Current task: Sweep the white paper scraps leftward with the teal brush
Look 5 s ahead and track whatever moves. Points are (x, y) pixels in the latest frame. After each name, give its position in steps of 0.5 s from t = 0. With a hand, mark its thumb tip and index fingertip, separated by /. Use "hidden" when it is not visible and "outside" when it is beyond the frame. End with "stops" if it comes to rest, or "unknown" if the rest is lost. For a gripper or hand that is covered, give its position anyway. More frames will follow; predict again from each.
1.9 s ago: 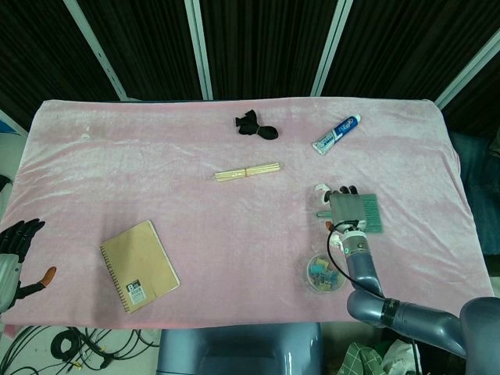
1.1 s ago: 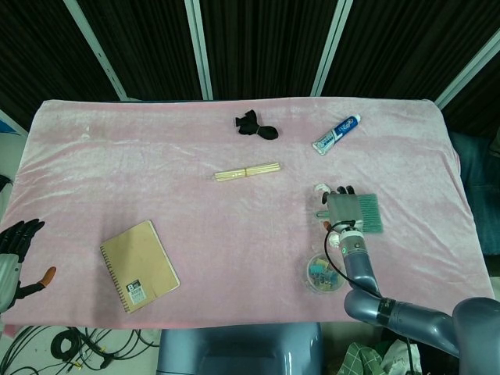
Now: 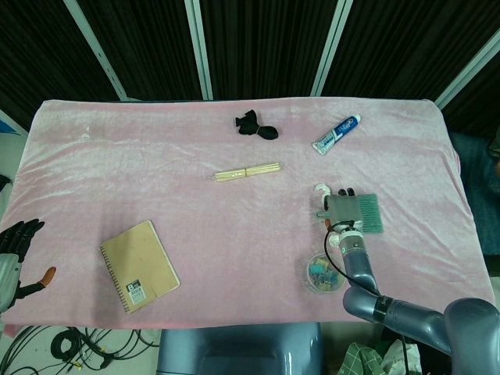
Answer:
teal brush: (355, 213) (355, 213) (352, 212) (349, 221) (343, 225) (332, 229) (308, 223) (282, 215) (311, 200) (332, 193) (327, 194)
crumpled white paper wad: (337, 241) (337, 241) (337, 241) (337, 241) (337, 241) hidden hidden (287, 236) stops
right robot hand: (327, 219)/(326, 209) (326, 219)/(326, 210) (324, 217)/(323, 207) (322, 220)/(322, 211) (316, 222)/(318, 213) (305, 226)/(308, 216) (286, 216)/(289, 208) (265, 203)/(268, 195) (291, 191)/(293, 184) (310, 186)/(312, 179) (306, 191)/(307, 183)

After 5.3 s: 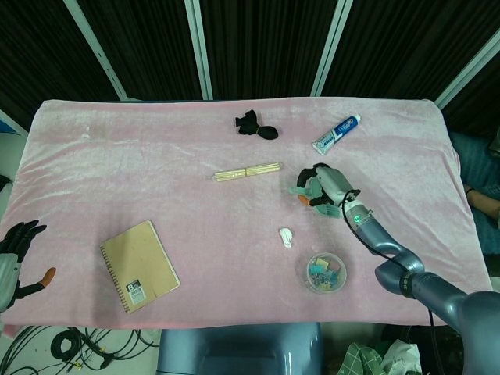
teal brush: (320, 196) (296, 213) (271, 228) (297, 216) (302, 221) (282, 227) (258, 224) (263, 205) (309, 193) (337, 195) (339, 210)
crumpled white paper wad: (286, 237) (286, 237) (286, 237) (286, 237) (286, 237) hidden (248, 233) stops
right robot hand: (299, 195)/(299, 187) (277, 210)/(276, 202) (255, 230)/(253, 220) (277, 218)/(276, 209) (280, 218)/(281, 209) (263, 221)/(264, 212) (248, 214)/(250, 206) (258, 194)/(260, 185) (288, 195)/(289, 186) (311, 200)/(311, 191) (312, 213)/(312, 204)

